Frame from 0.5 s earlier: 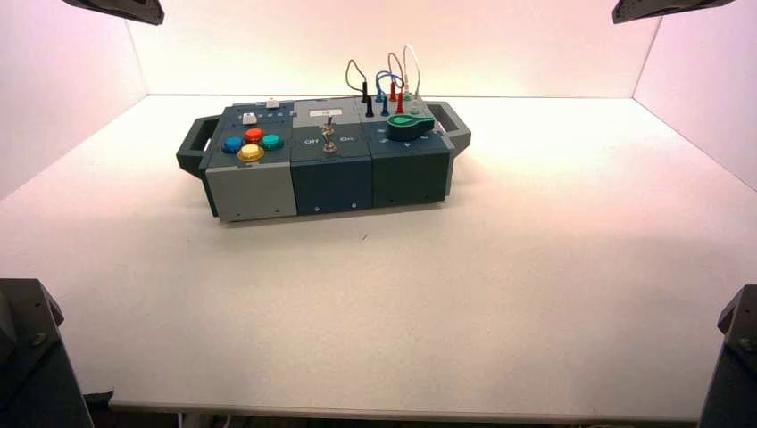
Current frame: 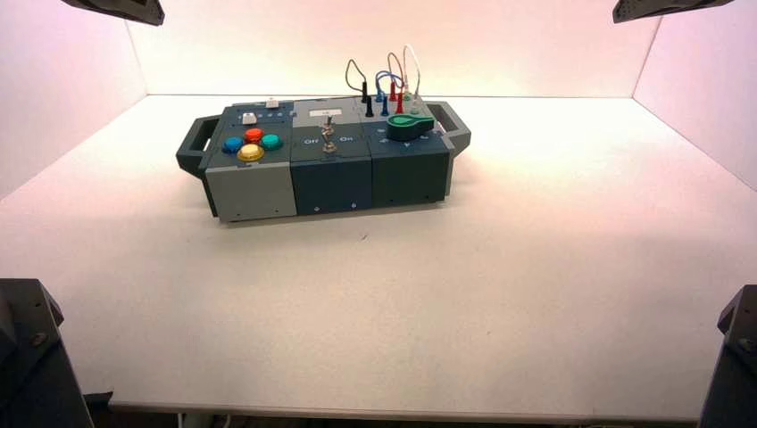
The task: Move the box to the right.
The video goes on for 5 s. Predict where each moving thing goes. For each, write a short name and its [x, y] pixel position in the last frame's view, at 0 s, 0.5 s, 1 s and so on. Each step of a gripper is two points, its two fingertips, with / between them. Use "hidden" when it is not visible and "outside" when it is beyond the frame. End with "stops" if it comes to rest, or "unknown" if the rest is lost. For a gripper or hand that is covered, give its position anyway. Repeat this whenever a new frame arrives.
control box with coloured buttons: [324, 154] [326, 154] [327, 154] [329, 154] [369, 151] [397, 150] [426, 150] [464, 150] [499, 151] [517, 150] [517, 150]
robot's left gripper: [139, 25]/[139, 25] [117, 77]/[117, 77] [181, 141]/[181, 141] [190, 141]/[190, 141] [234, 129]/[234, 129] [253, 131]/[253, 131] [284, 127]/[284, 127] [321, 126]/[321, 126] [353, 126]/[354, 127] [364, 132]/[364, 132] [245, 34]/[245, 34]
robot's right gripper: [642, 8]/[642, 8] outside outside outside outside outside outside outside outside stops

